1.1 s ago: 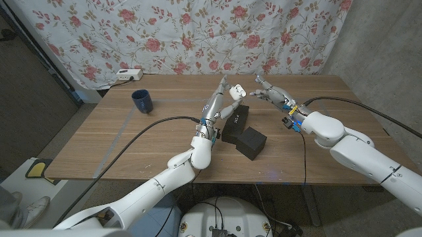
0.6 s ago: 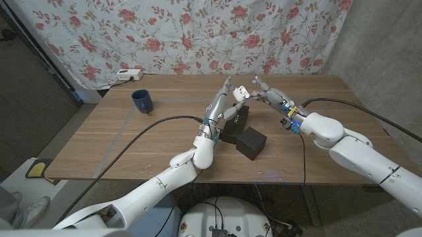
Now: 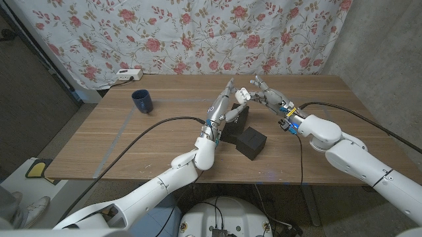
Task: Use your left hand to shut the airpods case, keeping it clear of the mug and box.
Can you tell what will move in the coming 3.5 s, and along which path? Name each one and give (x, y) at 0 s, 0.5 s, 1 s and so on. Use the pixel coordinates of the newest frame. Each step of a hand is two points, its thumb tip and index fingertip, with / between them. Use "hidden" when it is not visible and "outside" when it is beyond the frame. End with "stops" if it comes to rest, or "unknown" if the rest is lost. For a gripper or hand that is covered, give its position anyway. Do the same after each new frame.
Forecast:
white AirPods case: (243, 96) (243, 97) (242, 99) (241, 99) (241, 99) (235, 96) (228, 93) (223, 92)
left robot hand: (247, 103)/(233, 78) (247, 105)/(233, 80) (247, 107)/(233, 81) (247, 107)/(233, 82) (247, 107)/(233, 82) (241, 103)/(227, 78) (233, 100)/(219, 74) (228, 100)/(213, 74)
right robot hand: (247, 97)/(251, 81) (247, 96)/(251, 81) (247, 96)/(251, 81) (245, 94)/(251, 80) (249, 90)/(254, 80) (254, 86)/(259, 76) (258, 82)/(264, 71) (259, 80)/(267, 70)

